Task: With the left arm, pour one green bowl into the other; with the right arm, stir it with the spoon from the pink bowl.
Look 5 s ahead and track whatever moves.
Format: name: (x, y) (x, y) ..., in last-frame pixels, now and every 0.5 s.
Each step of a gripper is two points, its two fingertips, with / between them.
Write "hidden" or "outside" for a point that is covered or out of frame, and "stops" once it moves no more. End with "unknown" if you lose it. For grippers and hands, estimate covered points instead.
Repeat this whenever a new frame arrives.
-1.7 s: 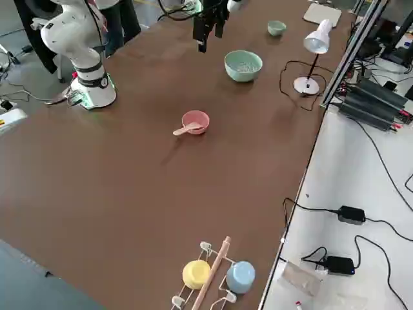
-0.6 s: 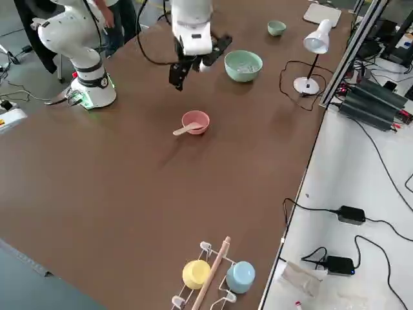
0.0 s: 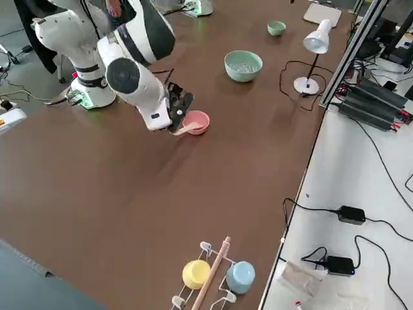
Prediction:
small green bowl: (276, 28) (276, 28) (277, 27) (281, 20) (284, 14) (285, 9) (285, 4) (280, 12) (276, 20) (272, 25) (267, 26)
robot's left gripper: (292, 1)/outside (282, 18)/(284, 15) (279, 26)/(280, 24) (279, 25)/(280, 24) (283, 15)/(283, 15) outside outside (272, 5)/(271, 4) (265, 13)/(264, 12) (269, 16)/(268, 15) (260, 21)/(259, 21)
robot's right gripper: (167, 122)/(179, 100) (167, 139)/(175, 118) (166, 148)/(171, 129) (172, 146)/(177, 129) (179, 141)/(182, 128) (181, 138)/(184, 126) (182, 135)/(185, 125) (177, 138)/(180, 128) (175, 135)/(178, 126) stops

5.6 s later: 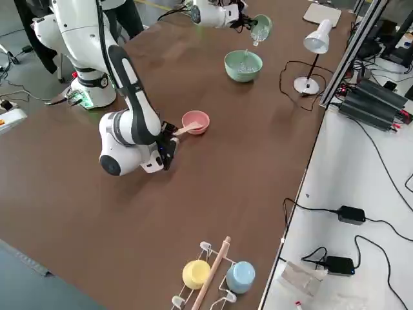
small green bowl: (261, 28) (262, 23) (264, 18) (263, 16) (262, 18) (266, 15) (272, 10) (277, 9) (284, 11) (282, 18) (278, 26)
pale pink spoon: (188, 129) (188, 129) (188, 129) (189, 128) (190, 128) (196, 117) (203, 104) (217, 83) (243, 53) (247, 47) (246, 47)
robot's left gripper: (257, 23)/(256, 22) (257, 18)/(257, 18) (260, 11)/(259, 10) (258, 10)/(258, 9) (257, 11)/(256, 11) (255, 22)/(255, 22) (261, 10)/(261, 9) (275, 2)/(274, 2) (281, 2)/(281, 1) (277, 12)/(277, 11) (275, 24)/(275, 24)
robot's right gripper: (174, 136)/(177, 128) (176, 135)/(178, 128) (177, 134)/(178, 128) (178, 133)/(179, 129) (179, 132)/(179, 130) (180, 129)/(180, 128) (185, 117)/(186, 115) (207, 78)/(208, 77) (239, 40)/(240, 39) (249, 23)/(250, 22) (244, 28)/(245, 27)

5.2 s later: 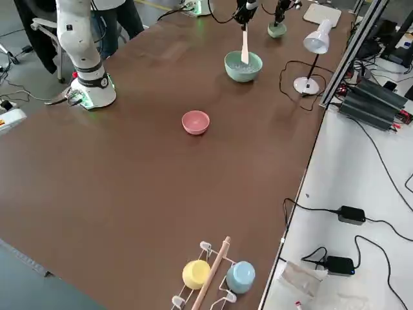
pale pink spoon: (245, 46) (243, 51) (241, 55) (244, 56) (247, 58) (247, 57) (242, 53) stops
robot's left gripper: (275, 25)/(275, 23) (286, 16)/(282, 9) outside outside outside outside outside outside outside stops
robot's right gripper: (244, 30)/(244, 29) (243, 41)/(244, 41) (241, 44)/(242, 44) (243, 42)/(244, 42) (250, 45)/(251, 44) (246, 46)/(247, 46) (241, 42)/(242, 42) (247, 43)/(247, 42) (249, 46)/(250, 46) (243, 46)/(244, 46) (243, 40)/(244, 40)

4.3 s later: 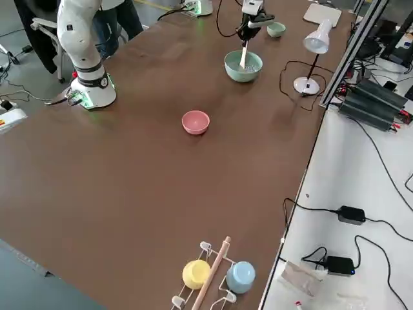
pale pink spoon: (243, 57) (242, 56) (243, 49) (244, 40) (241, 51) (238, 59) hidden hidden hidden hidden (192, 109)
robot's right gripper: (244, 46)/(245, 46) (243, 45)/(244, 45) (245, 32)/(246, 31) (246, 23)/(247, 22) (245, 29)/(246, 29) (231, 53)/(232, 52) (219, 72)/(219, 71) (204, 89)/(205, 88) (193, 100)/(194, 98) (180, 109)/(180, 107) (181, 109)/(181, 107)

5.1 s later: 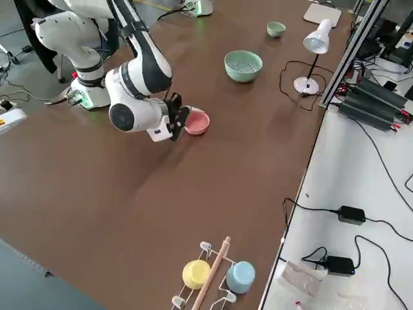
pale pink spoon: (192, 109) (190, 115) (189, 119) (189, 124) (189, 126) (189, 128) (189, 129) hidden hidden hidden hidden
robot's right gripper: (181, 110)/(182, 109) (179, 117)/(179, 116) (178, 121)/(179, 120) (179, 125)/(180, 121) (178, 131)/(182, 119) (179, 137)/(184, 121) (180, 142)/(187, 123) (180, 143)/(190, 123) (186, 129)/(198, 108) (205, 99)/(217, 80) (212, 61)/(225, 45)

